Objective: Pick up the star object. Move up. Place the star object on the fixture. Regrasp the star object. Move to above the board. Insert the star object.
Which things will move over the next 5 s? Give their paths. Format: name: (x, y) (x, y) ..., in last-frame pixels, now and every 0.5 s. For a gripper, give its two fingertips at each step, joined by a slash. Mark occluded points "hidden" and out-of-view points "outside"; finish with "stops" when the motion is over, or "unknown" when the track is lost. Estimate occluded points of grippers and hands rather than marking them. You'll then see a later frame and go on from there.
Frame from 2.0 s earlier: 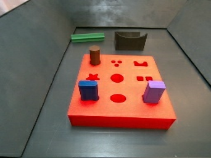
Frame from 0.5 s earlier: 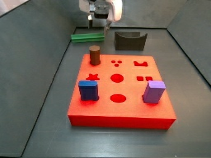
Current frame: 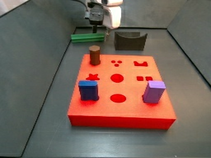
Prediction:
green star peg: (88, 38) (88, 38) (87, 40) (87, 37) (87, 33) (87, 30) (86, 20) (86, 8) (87, 2) (98, 9) (110, 12)
gripper: (106, 41)/(96, 35) (104, 44)/(97, 38) (102, 42)/(99, 39) (103, 42)/(100, 39) (103, 41)/(100, 38) (103, 32)/(99, 29) (103, 23)/(100, 20) (103, 11)/(100, 9) (104, 3)/(100, 1) (115, 10)/(107, 8) (124, 10)/(114, 10)

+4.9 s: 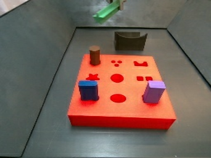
green star peg: (107, 12) (122, 12) (132, 2) (133, 1) (134, 7) (133, 18) (131, 30) (131, 32) stops
gripper: (122, 10)/(113, 10) (129, 10)/(119, 11) (136, 2)/(127, 3) (137, 2)/(127, 2) (135, 18)/(126, 18) (134, 35)/(125, 35) (134, 40)/(126, 40) (140, 34)/(122, 34) (143, 19)/(123, 19) (150, 7)/(127, 5) outside

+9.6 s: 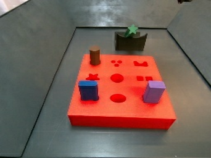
green star peg: (131, 32) (131, 32) (131, 32) (131, 32) (131, 31) (129, 28) (129, 13) (126, 1) hidden hidden (106, 2)
gripper: outside outside (144, 4)/(121, 3) (143, 21)/(121, 20) (143, 33)/(122, 33) (136, 29)/(127, 29) (136, 13)/(125, 13) outside outside outside outside

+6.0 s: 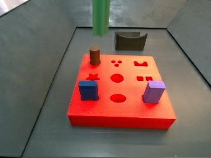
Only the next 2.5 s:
green star peg: (101, 10) (93, 26) (88, 39) (86, 49) (89, 51) (89, 57)
gripper: outside (103, 14)/(88, 10) (92, 42)/(80, 38) (92, 44)/(80, 40) (97, 45)/(85, 40) (96, 54)/(85, 48)

